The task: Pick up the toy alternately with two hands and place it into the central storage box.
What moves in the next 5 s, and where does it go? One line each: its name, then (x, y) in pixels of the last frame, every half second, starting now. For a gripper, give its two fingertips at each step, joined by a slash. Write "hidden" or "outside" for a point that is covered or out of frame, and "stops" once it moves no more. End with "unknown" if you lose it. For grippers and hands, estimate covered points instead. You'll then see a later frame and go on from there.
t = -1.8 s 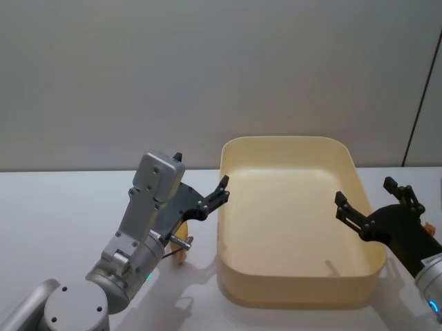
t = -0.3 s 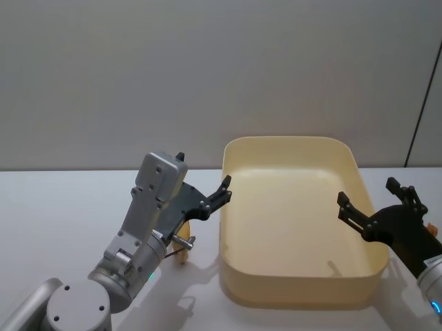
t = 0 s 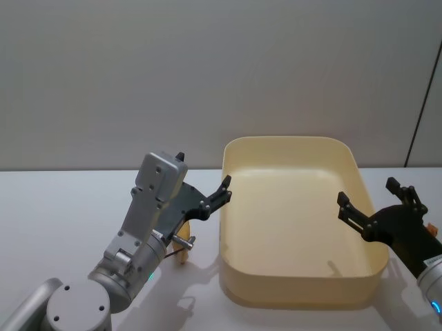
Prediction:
orange striped toy tiger: (422, 254) (422, 254) (422, 254) (422, 254) (422, 254) (422, 254) (425, 254) (419, 227) (410, 194) (393, 155) (320, 222)
robot's right gripper: (338, 195)/(384, 180) (341, 196)/(387, 180) (371, 202)/(420, 188) (402, 222)/outside (403, 236)/outside (398, 248)/outside (406, 252)/(434, 249) (413, 252)/(427, 250) (411, 220)/(426, 218) (384, 163)/(399, 161) (326, 148)/(349, 142)

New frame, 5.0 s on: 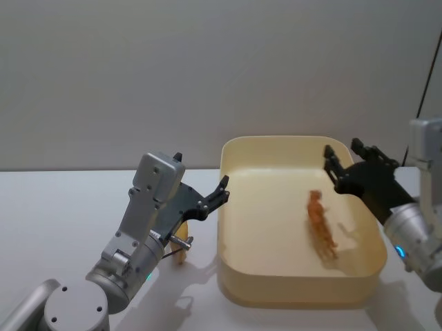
orange striped toy tiger: (320, 222) (300, 247) stops
black toy panther: hidden hidden hidden hidden hidden hidden hidden hidden hidden (434, 205) (385, 166)
robot's right gripper: (326, 148)/(349, 142) (309, 148)/(350, 135) (366, 144)/(414, 133) (429, 156)/outside outside outside outside (435, 228)/outside outside (424, 205)/(440, 204) (380, 162)/(394, 160)

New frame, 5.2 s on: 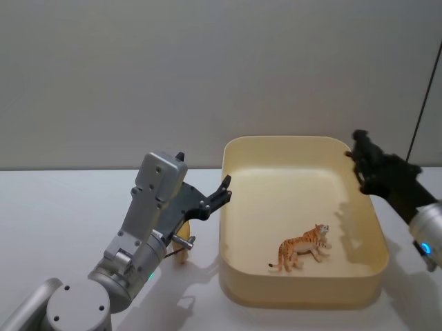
orange striped toy tiger: (300, 247) (286, 246) (271, 243) stops
black toy panther: (366, 150) (336, 209) (332, 212) stops
yellow toy lioness: (179, 233) (179, 233) (179, 233) (179, 233) (179, 233) (179, 232) (180, 231) (180, 230) (174, 213) (180, 181) (199, 173)
robot's left gripper: (178, 159)/(222, 181) (178, 159)/(222, 181) (174, 163)/(218, 185) (158, 186)/(202, 204) (165, 203)/(207, 220) (166, 221)/(207, 235) (163, 233)/(198, 244) (170, 240)/(187, 244) (163, 229)/(178, 232) (168, 191)/(183, 196) (202, 166)/(216, 172)
robot's right gripper: (352, 152)/(366, 149) (307, 146)/(337, 138) (291, 147)/(331, 135) (287, 146)/(328, 135) stops

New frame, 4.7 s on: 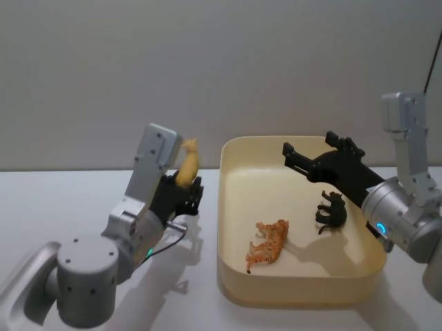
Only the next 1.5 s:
yellow toy lioness: (187, 166) (208, 177) (228, 189) (249, 200)
robot's left gripper: (179, 178)/(194, 183) (218, 161)/(232, 167) (236, 153)/(257, 166) (235, 148)/(270, 170)

